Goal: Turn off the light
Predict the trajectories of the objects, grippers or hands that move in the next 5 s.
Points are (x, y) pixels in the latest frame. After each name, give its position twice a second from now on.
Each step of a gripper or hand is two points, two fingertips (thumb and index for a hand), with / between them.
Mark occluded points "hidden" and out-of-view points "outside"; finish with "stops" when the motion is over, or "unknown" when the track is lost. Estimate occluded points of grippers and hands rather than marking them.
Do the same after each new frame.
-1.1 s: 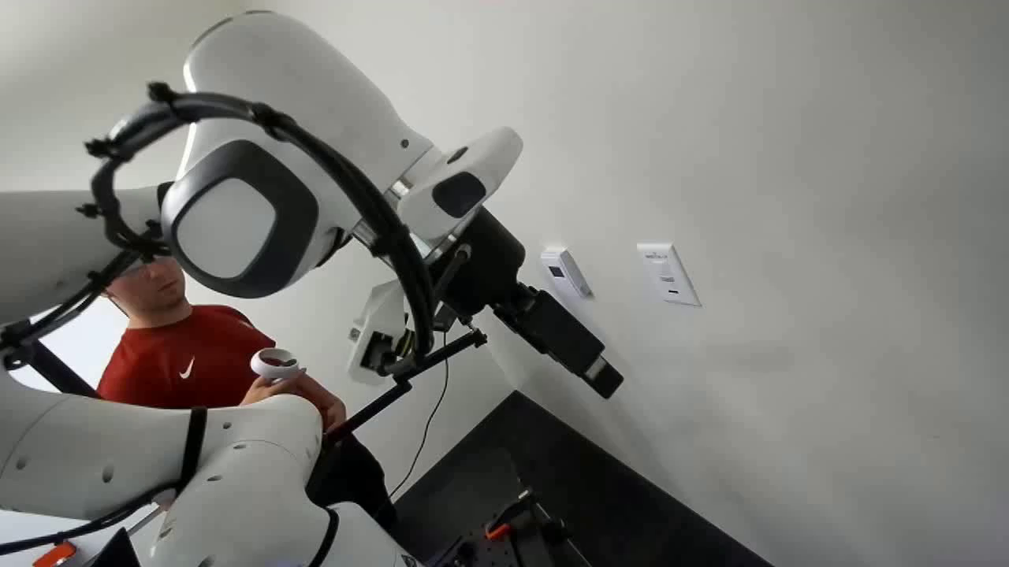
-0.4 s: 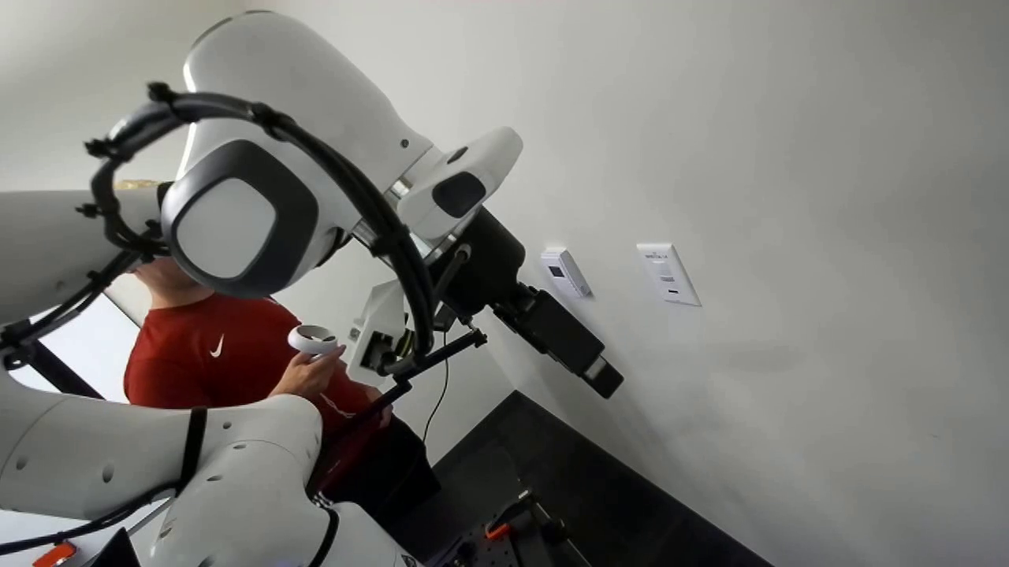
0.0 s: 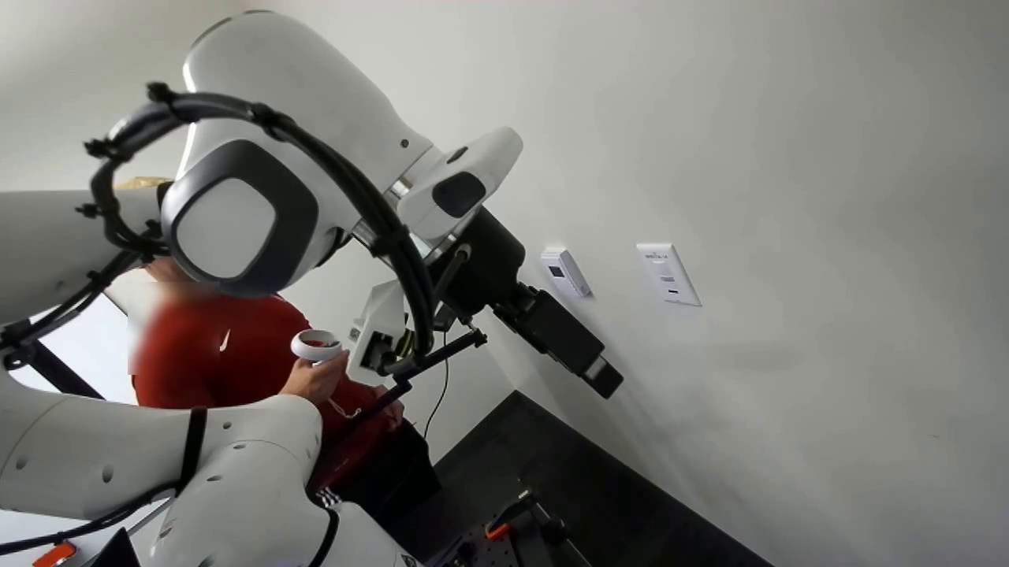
white VR controller: (315, 356) (334, 342) (333, 359) (342, 381) (345, 391) (333, 387) (338, 389) (345, 397) (351, 407) (368, 415) (377, 417)
human hand on the left: (309, 359)/(347, 354) (331, 343)/(361, 335) (329, 360)/(359, 358) (337, 381)/(368, 379) (339, 391)/(371, 388) (326, 388)/(359, 384) (333, 392)/(362, 389) (339, 401)/(367, 401) (343, 410)/(370, 414) (361, 417)/(387, 422) (372, 417)/(396, 423)
gripper: (615, 384)/(567, 354) (612, 333)/(568, 325) (594, 303)/(556, 303) (601, 294)/(562, 297) (634, 286)/(593, 292) (646, 320)/(605, 321) (652, 323)/(632, 323) (648, 315)/(647, 315) (645, 302)/(644, 302) (649, 280)/(649, 280) (671, 291)/(671, 291)

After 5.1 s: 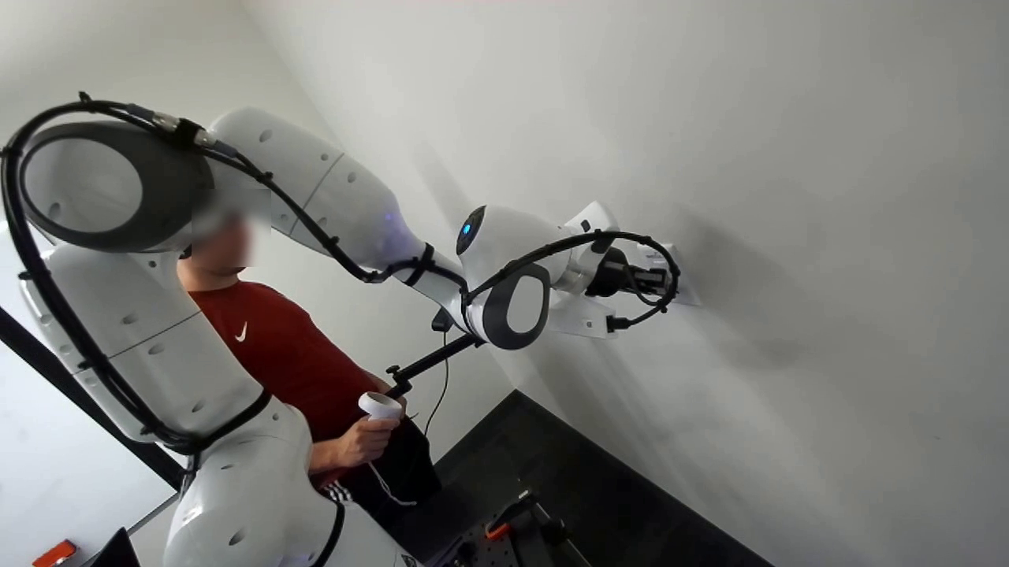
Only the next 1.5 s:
white VR controller: (378, 417) (348, 408) (311, 395) (300, 386)
human hand on the left: (374, 417)/(397, 424) (343, 410)/(367, 416) (305, 397)/(329, 403) (293, 389)/(320, 394)
gripper: (673, 291)/(673, 291) (679, 293)/(678, 293) (711, 321)/(710, 321) (657, 306)/(656, 306)

